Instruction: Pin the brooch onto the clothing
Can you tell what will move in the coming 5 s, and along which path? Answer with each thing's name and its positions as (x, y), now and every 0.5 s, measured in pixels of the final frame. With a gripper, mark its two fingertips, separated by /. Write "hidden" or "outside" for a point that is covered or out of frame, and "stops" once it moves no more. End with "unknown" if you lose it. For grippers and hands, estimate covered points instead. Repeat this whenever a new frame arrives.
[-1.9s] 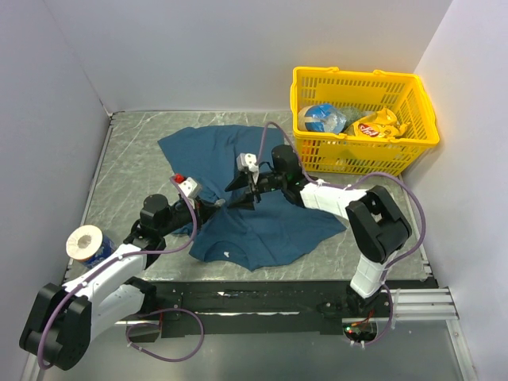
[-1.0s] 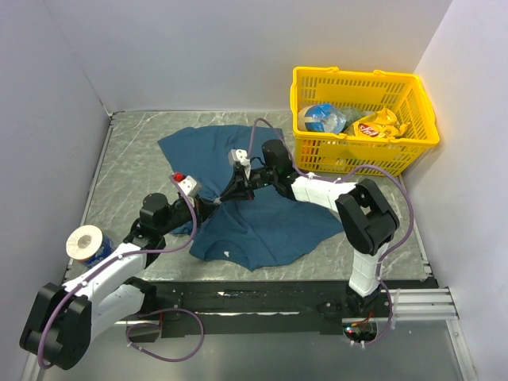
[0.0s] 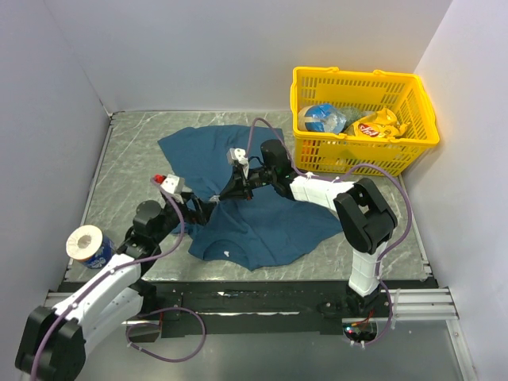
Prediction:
robot's left gripper: (193, 194)/(215, 202) (199, 192)/(211, 199) (208, 201)/(214, 205) (211, 205)/(215, 207) (212, 202)/(214, 204) stops
robot's right gripper: (218, 198)/(218, 198) (219, 199)/(219, 199) (219, 199)/(219, 199) (219, 199)/(219, 199) (219, 199)/(219, 199) (220, 201)/(219, 191) (233, 200)/(231, 178) (224, 202)/(220, 182) (219, 203)/(215, 187) (218, 199)/(216, 191) (217, 197)/(216, 193)

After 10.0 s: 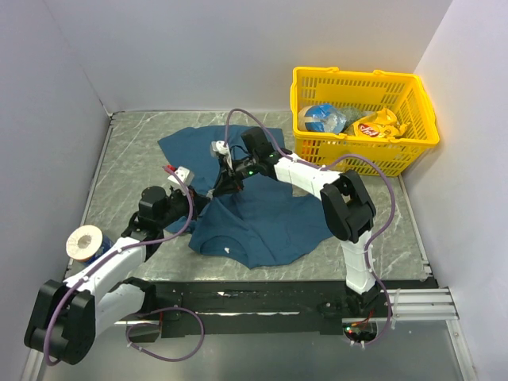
small round brooch: (210, 194) (207, 192) (204, 190) (203, 189) (203, 190) (202, 185) hidden (225, 208) stops
robot's left gripper: (210, 199)/(210, 199) (207, 197)/(207, 197) (205, 196)/(205, 196) (202, 194)/(202, 194) (202, 195)/(202, 195) (201, 191)/(201, 191) (220, 206)/(220, 206) (197, 190)/(223, 189) (150, 220)/(168, 202) (161, 220)/(163, 218) (153, 216)/(153, 216)
robot's right gripper: (212, 195)/(211, 193) (208, 194)/(208, 191) (207, 191)/(207, 186) (205, 189)/(206, 182) (206, 191)/(209, 177) (214, 187)/(222, 166) (236, 181)/(251, 169) (246, 187)/(266, 182) (253, 191)/(274, 187) (256, 192)/(278, 188) (261, 191)/(283, 187)

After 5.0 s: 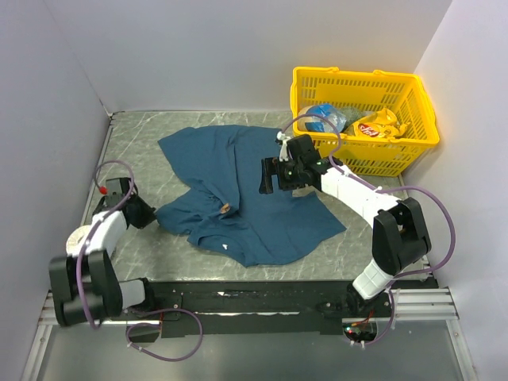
small round brooch: (225, 208) (220, 230) (210, 228) (201, 225) (194, 224) stops
blue T-shirt: (245, 195) (239, 200) (236, 202) (233, 203) (232, 204) (232, 204) (232, 204) (232, 204) (232, 204) (230, 203) (227, 201)
robot's left gripper: (155, 217)/(155, 217) (124, 218)/(124, 218) (95, 221)/(95, 221) (93, 220)/(93, 220) (86, 197)/(102, 174) (130, 144)/(149, 129) (150, 142)/(165, 132) (160, 148)/(167, 144) (164, 144)/(164, 144) (161, 134)/(161, 134) (159, 125)/(159, 125)
robot's right gripper: (261, 191)/(283, 187) (264, 194)/(286, 190) (266, 196)/(289, 193) (264, 210)/(285, 203) (260, 200)/(282, 193) (247, 176)/(270, 170) (247, 174)/(270, 168) (251, 171)/(274, 166) stops

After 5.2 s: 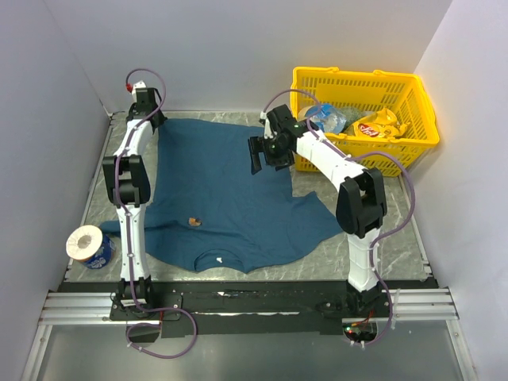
robot's left gripper: (159, 121)/(159, 121) (160, 116)/(160, 116) (150, 112)/(169, 103) (141, 99)/(164, 87) (165, 192)/(185, 178) (175, 222)/(189, 211) (194, 233)/(194, 233) (204, 247)/(204, 247) (205, 253)/(205, 253) (205, 257)/(205, 257) (209, 225)/(221, 220)
robot's right gripper: (253, 173)/(276, 169) (254, 175)/(276, 171) (253, 177)/(275, 173) (249, 199)/(271, 189) (248, 240)/(270, 228) (243, 250)/(264, 237) (248, 249)/(251, 247) (248, 253)/(248, 253) (249, 259)/(249, 259) (251, 268)/(251, 268) (265, 230)/(265, 230)

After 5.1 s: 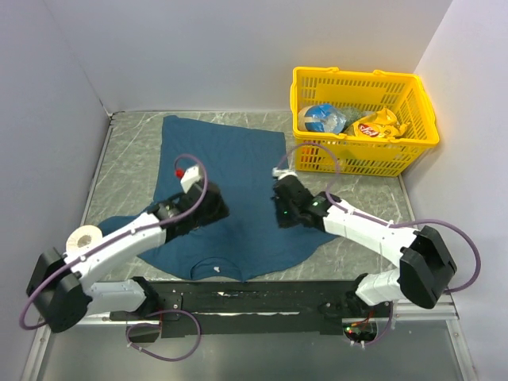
robot's left gripper: (210, 215)/(227, 208) (193, 188)/(215, 177) (183, 186)/(204, 175) (175, 185)/(195, 173) (169, 184)/(190, 173) (168, 187)/(189, 175) (168, 187)/(189, 176) (167, 183)/(187, 171) (175, 176)/(196, 167) (175, 160)/(196, 154) (170, 157)/(192, 153)
robot's right gripper: (279, 221)/(279, 221) (314, 230)/(314, 230) (324, 231)/(324, 231) (326, 234)/(326, 234) (325, 209)/(325, 209) (321, 222)/(321, 222) (325, 226)/(325, 226) (325, 212)/(325, 212) (295, 194)/(296, 194) (281, 185)/(306, 176) (282, 182)/(307, 171)

